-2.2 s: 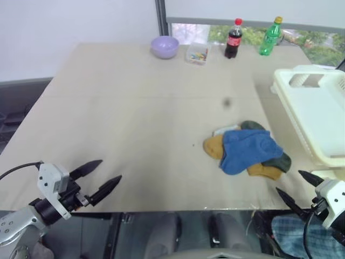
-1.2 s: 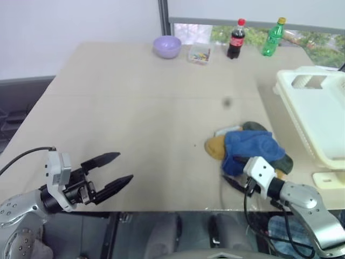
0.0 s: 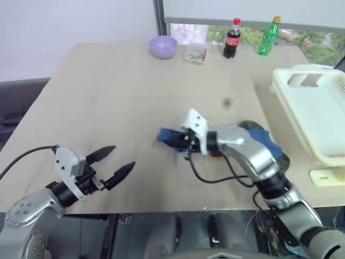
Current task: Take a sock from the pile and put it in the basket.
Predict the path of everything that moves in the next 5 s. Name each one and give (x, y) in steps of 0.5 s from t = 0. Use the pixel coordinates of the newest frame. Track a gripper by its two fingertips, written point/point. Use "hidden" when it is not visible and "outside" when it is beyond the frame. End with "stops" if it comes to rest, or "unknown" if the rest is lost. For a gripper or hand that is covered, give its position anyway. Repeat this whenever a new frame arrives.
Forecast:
blue sock: (184, 141) (169, 145) (163, 148) (152, 148) (140, 151) (142, 156) (162, 156) (162, 158) (165, 161) (166, 157) (170, 155)
left gripper: (116, 146)/(135, 161) (121, 149)/(139, 161) (133, 152)/(149, 160) (130, 151)/(137, 155) (126, 149)/(129, 152) (139, 146)/(145, 152) (158, 137)/(168, 148) (147, 142)/(157, 152) (144, 156)/(149, 160) (146, 155)/(150, 157) (144, 148)/(151, 155)
right gripper: (163, 141)/(166, 138) (173, 152)/(177, 138) (198, 159)/(203, 134) (201, 159)/(208, 130) (199, 154)/(208, 126) (192, 151)/(203, 124) (178, 147)/(188, 121) (179, 154)/(190, 130) (189, 158)/(193, 151) (190, 156)/(192, 154) (199, 147)/(202, 141)

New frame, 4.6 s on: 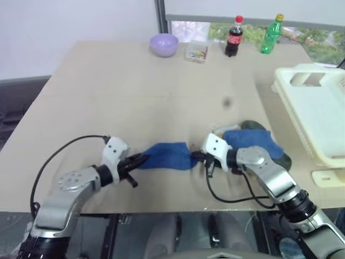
blue sock: (253, 144) (254, 144) (253, 144) (252, 144) (248, 141) (236, 136) (206, 133) (176, 129) (165, 126) (169, 128) (172, 132)
left gripper: (146, 154)/(150, 156) (143, 146)/(151, 155) (151, 140)/(158, 154) (154, 140)/(161, 155) (159, 144)/(164, 160) (160, 144)/(164, 161) (148, 136)/(156, 148) (136, 128)/(147, 135) (137, 127)/(146, 130) (139, 127)/(142, 129) (135, 131)/(139, 133)
right gripper: (190, 155)/(192, 153) (201, 145)/(204, 138) (224, 148)/(228, 141) (230, 147)/(232, 143) (226, 141)/(228, 138) (218, 131)/(220, 128) (201, 126)/(205, 122) (185, 122)/(189, 117) (180, 118)/(184, 114) (184, 120)/(187, 117) (183, 126)/(186, 123)

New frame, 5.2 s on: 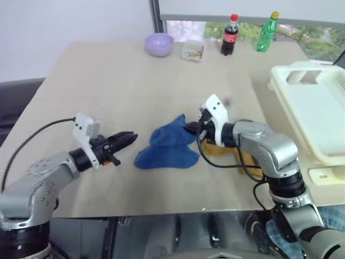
blue sock: (167, 155) (167, 155) (167, 155) (168, 155) (169, 155) (170, 155) (171, 154) (172, 154) (169, 155) (172, 154) (179, 153)
blue sock: (174, 133) (172, 134) (170, 135) (168, 147) (169, 153) (171, 153) (171, 152) (172, 152) (169, 153) (172, 152) (179, 151)
left gripper: (134, 132)/(138, 135) (140, 129)/(144, 131) (146, 125)/(149, 127) (144, 138)/(148, 140) (143, 142)/(150, 146) (132, 150)/(144, 157) (148, 154)/(160, 163) (160, 147)/(169, 157) (161, 140)/(170, 151) (157, 154)/(165, 164) (180, 146)/(189, 157)
right gripper: (183, 128)/(185, 125) (183, 127)/(186, 125) (184, 127)/(187, 124) (186, 140)/(190, 135) (188, 152)/(194, 142) (189, 146)/(192, 142) (179, 153)/(181, 150) (179, 155)/(181, 152) (184, 155)/(187, 152) stops

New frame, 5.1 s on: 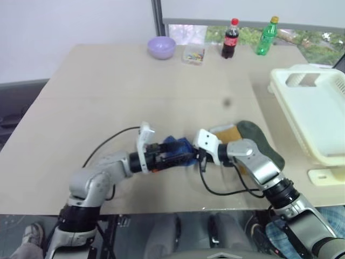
blue sock: (181, 153) (182, 152) (182, 152) (182, 152) (183, 152) (192, 146) (225, 115) (259, 85) (323, 91) (314, 104) (310, 104)
blue sock: (181, 151) (181, 151) (182, 151) (181, 151) (182, 151) (191, 145) (225, 115) (259, 85) (323, 91) (314, 104) (310, 104)
left gripper: (186, 143)/(195, 155) (187, 145)/(196, 157) (185, 145)/(194, 157) (176, 144)/(186, 157) (159, 144)/(170, 159) (151, 143)/(163, 160) (164, 127)/(175, 145) (176, 111)/(188, 131) (198, 102)/(209, 122) (188, 107)/(200, 125) (162, 116)/(177, 130)
right gripper: (184, 154)/(187, 151) (185, 154)/(187, 151) (187, 154)/(189, 151) (183, 150)/(188, 144) (180, 146)/(188, 135) (185, 143)/(195, 130) (221, 115)/(227, 107) (256, 88)/(260, 83) (320, 92)/(323, 88) (300, 102)/(313, 94) (287, 98)/(314, 84)

